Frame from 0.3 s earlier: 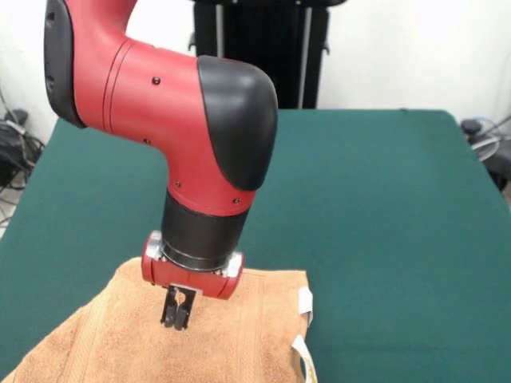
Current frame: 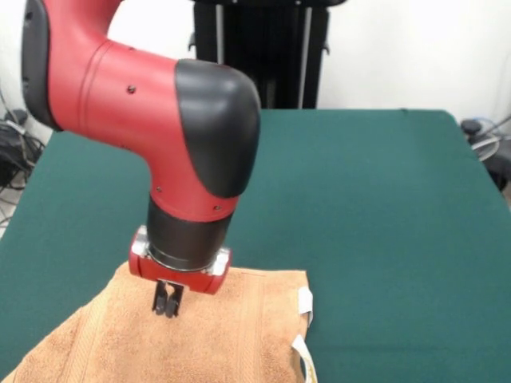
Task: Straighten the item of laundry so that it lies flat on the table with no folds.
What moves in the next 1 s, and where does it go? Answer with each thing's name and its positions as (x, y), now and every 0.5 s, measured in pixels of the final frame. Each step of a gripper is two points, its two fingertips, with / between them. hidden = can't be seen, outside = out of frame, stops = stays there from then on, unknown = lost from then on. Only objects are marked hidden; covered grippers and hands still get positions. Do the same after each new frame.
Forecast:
gripper: (167, 315)/(167, 315) (158, 317)/(158, 317) (159, 329)/(159, 329)

